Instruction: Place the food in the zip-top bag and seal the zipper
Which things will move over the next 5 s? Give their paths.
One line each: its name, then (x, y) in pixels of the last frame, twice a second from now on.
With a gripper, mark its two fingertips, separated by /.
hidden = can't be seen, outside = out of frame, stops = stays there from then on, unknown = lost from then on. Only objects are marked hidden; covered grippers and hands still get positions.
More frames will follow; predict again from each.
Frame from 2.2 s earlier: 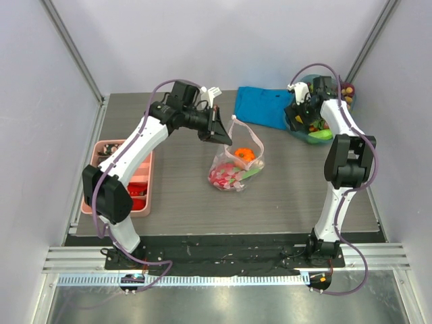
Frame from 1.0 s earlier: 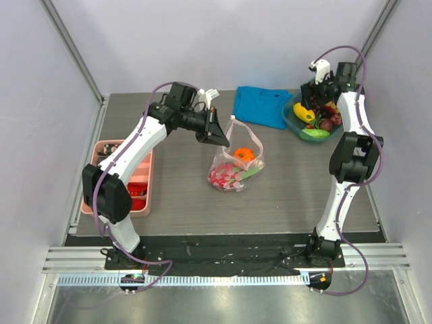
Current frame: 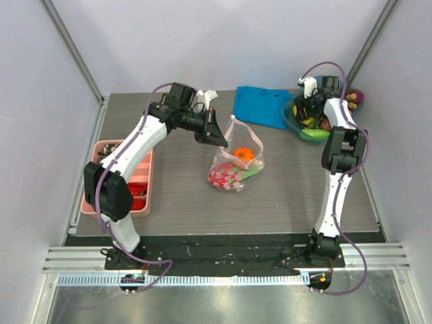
yellow mango: (303, 115) (310, 87) (251, 116) (245, 139) (242, 147) (243, 146) stops
light green gourd: (315, 134) (315, 134) (315, 134) hidden (315, 134) (315, 134) (314, 133) (309, 128) (304, 108) (258, 107) (240, 131)
robot's right gripper: (297, 118)/(308, 112) (301, 89)/(314, 86) (246, 120)/(255, 115) (237, 144)/(250, 140) (272, 117)/(288, 114) (313, 128)/(327, 125) (310, 138)/(321, 130) (310, 139)/(316, 133) (314, 114)/(322, 109) (254, 113)/(262, 111) (234, 145)/(242, 145)

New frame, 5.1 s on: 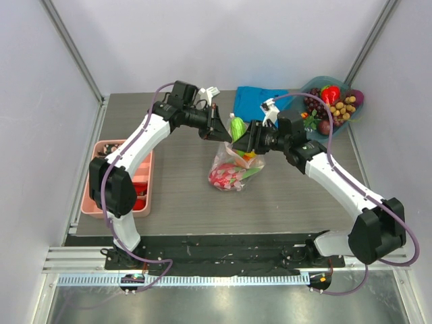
light green gourd: (238, 134) (243, 139) (248, 148) (248, 153) (248, 153) (248, 153) (247, 154) (247, 154) (247, 154) (243, 157) (240, 159)
dark red round fruit: (325, 128) hidden hidden (325, 128) (325, 128) (326, 128) (328, 121) (282, 103) (247, 137) (251, 153) (250, 155)
robot's right gripper: (233, 146)/(240, 147) (235, 148)/(252, 144) (260, 122)/(274, 120) (314, 127)/(330, 126) (319, 128)/(335, 124) (318, 127)/(331, 125) (318, 115)/(331, 113) (272, 107)/(281, 102) (243, 139)/(250, 132) (242, 140)/(255, 131) (261, 147)/(272, 143)

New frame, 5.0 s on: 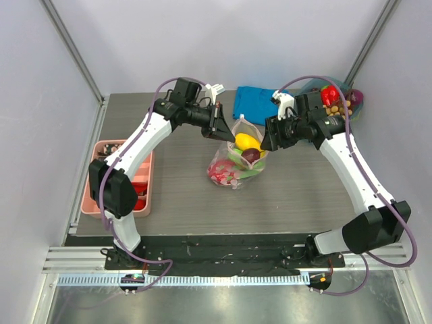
clear zip-top bag: (239, 157) (239, 152) (236, 163) (232, 176) (231, 177) (229, 178) (227, 179) (219, 185) (215, 188) stops
yellow mango: (249, 144) (246, 140) (236, 151) (225, 165) (223, 167) (225, 167) (228, 168) (225, 172) stops
light green gourd: (240, 159) (232, 162) (227, 173) (222, 186) (221, 190) (221, 189) (220, 189) (206, 194) (201, 193) stops
dark red round fruit: (250, 155) (248, 157) (240, 165) (231, 173) (227, 173) hidden hidden (211, 180) stops
robot's left gripper: (234, 140)/(235, 140) (230, 133)/(230, 133) (229, 144)/(230, 144) (230, 162)/(232, 163) (223, 164)/(231, 170) (220, 163)/(232, 177) (223, 169)/(223, 169) (204, 176)/(204, 177) (200, 179)/(200, 179) stops
robot's right gripper: (261, 147)/(272, 143) (257, 144)/(257, 144) (233, 163)/(233, 163) (230, 167)/(230, 167) (230, 163)/(230, 163) (230, 160)/(230, 160) (227, 158)/(231, 158) (250, 172)/(263, 157) (249, 179)/(256, 164) (244, 171)/(247, 162) (244, 165)/(244, 165)

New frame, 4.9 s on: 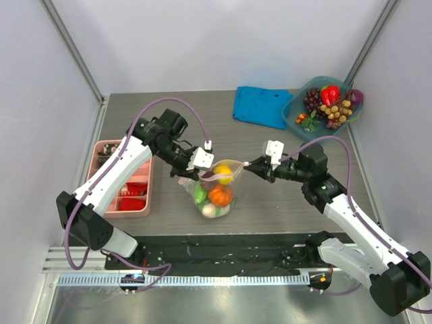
clear zip-top bag: (215, 188) (213, 182) (221, 193) (224, 195) (224, 194) (226, 194) (230, 185) (231, 184) (230, 185) (229, 178) (216, 128)
yellow mango: (223, 174) (229, 174) (233, 177) (236, 179) (235, 179) (239, 179) (243, 173) (244, 171) (243, 171) (244, 168) (223, 115)
light green gourd: (200, 193) (200, 181) (211, 199) (215, 200) (214, 201) (219, 204) (220, 194) (221, 193) (222, 195) (218, 187) (210, 143)
dark red round fruit: (209, 180) (213, 173) (216, 184) (219, 185) (220, 187) (224, 189) (228, 181) (229, 179) (227, 180) (227, 173) (212, 130)
robot's left gripper: (199, 180)/(199, 180) (213, 140)/(215, 159) (242, 146)/(242, 165) (252, 161)/(252, 172) (247, 165)/(248, 168) (228, 173)/(228, 176) (202, 180)/(203, 182) (188, 181)/(191, 190) (208, 164)/(215, 179) (225, 169)/(225, 169) (214, 116)/(215, 116)
robot's right gripper: (244, 166)/(244, 165) (244, 166)/(244, 166) (247, 167)/(247, 167) (247, 167)/(247, 167) (247, 167)/(247, 167) (251, 163)/(251, 163) (260, 155)/(260, 155) (261, 152)/(261, 152) (256, 154)/(256, 154) (255, 156)/(255, 155) (250, 143)/(269, 133)

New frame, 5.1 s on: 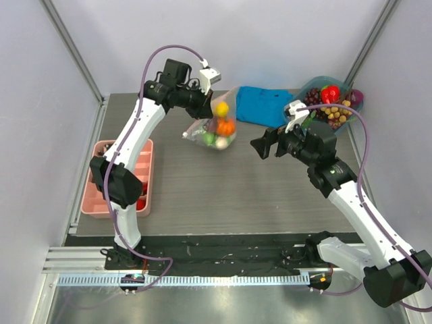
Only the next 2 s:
clear zip-top bag: (215, 123) (218, 166) (222, 177) stops
yellow mango: (221, 109) (218, 150) (221, 169) (220, 173) (220, 173)
light green gourd: (209, 138) (201, 166) (205, 179) stops
dark red round fruit: (210, 125) hidden (210, 198) stops
robot's left gripper: (213, 116)/(213, 116) (219, 183)/(219, 184) (222, 193)/(224, 202) (192, 150)/(200, 172) (137, 140)/(156, 137)
robot's right gripper: (252, 141)/(272, 132) (263, 141)/(284, 136) (263, 148)/(284, 144) (266, 147)/(287, 143) (279, 148)/(300, 149)

